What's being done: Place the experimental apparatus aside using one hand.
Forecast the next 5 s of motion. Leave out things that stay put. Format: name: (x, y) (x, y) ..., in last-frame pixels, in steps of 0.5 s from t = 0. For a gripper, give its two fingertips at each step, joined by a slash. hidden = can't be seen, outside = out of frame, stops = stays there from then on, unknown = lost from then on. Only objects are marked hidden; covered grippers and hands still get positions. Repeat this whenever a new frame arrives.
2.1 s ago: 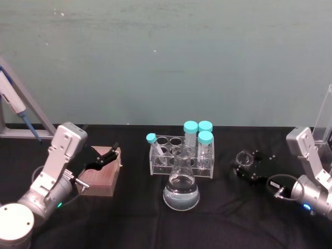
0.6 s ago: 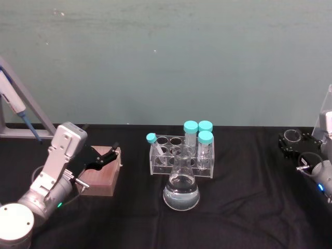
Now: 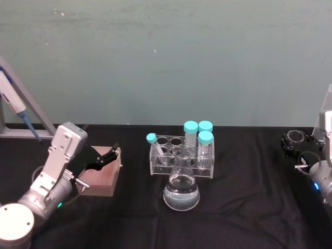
small glass beaker: (293, 143) (297, 144) (301, 146) (301, 146) (300, 145) (299, 145) (299, 147) (298, 150) stops
right gripper: (284, 135)/(301, 133) (288, 137)/(306, 135) (292, 139)/(310, 136) (292, 139)/(310, 136) (291, 139)/(309, 136) (290, 139)/(308, 136) (288, 139)/(311, 135) (285, 139)/(314, 135) (284, 141)/(315, 136) (281, 136)/(313, 130) (274, 129)/(305, 122)

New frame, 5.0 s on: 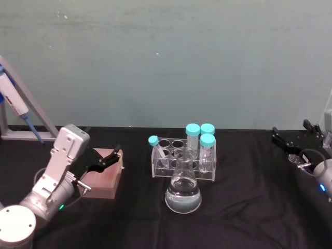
right gripper: (274, 129)/(306, 122) (263, 134)/(293, 123) (247, 148)/(274, 131) (233, 165)/(254, 143) (225, 171)/(242, 146) (213, 171)/(228, 146) (201, 171)/(216, 145) (189, 170)/(203, 144) (181, 169)/(195, 142) (175, 170)/(189, 143) (172, 169)/(186, 142)

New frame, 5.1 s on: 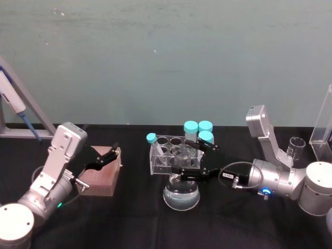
conical flask with clear liquid: (182, 182) (182, 182) (182, 182) (182, 181) (184, 181) (186, 180) (191, 179) (202, 177) (221, 171) (247, 163) (273, 161)
right gripper: (172, 169)/(185, 142) (169, 169)/(183, 142) (169, 169)/(183, 142) (171, 167)/(184, 144) (173, 162)/(182, 149) (175, 162)/(184, 149) (180, 161)/(190, 149) (191, 158)/(201, 146) (212, 150)/(224, 140) (241, 142)/(255, 133) (267, 139)/(282, 131)

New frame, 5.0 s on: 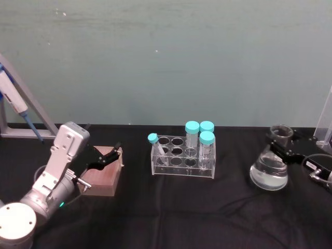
conical flask with clear liquid: (273, 161) (288, 160) (294, 159) (297, 158) (299, 159) stops
right gripper: (267, 139)/(282, 131) (282, 137)/(298, 131) (289, 135)/(304, 129) (291, 135)/(307, 129) (293, 136)/(309, 130) (295, 137)/(311, 132) (295, 138)/(312, 133) (293, 138)/(312, 132) (290, 140)/(315, 131) (286, 141)/(317, 130) (287, 140)/(318, 130)

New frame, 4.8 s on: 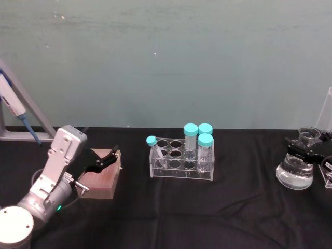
right gripper: (286, 141)/(317, 130) (287, 139)/(318, 129) (290, 137)/(320, 128) (293, 132)/(323, 121) (295, 126)/(326, 115) (288, 121)/(320, 108) (273, 127)/(303, 112) (269, 147)/(297, 131) (282, 168)/(311, 157) (296, 176)/(327, 167) (297, 177)/(328, 168)

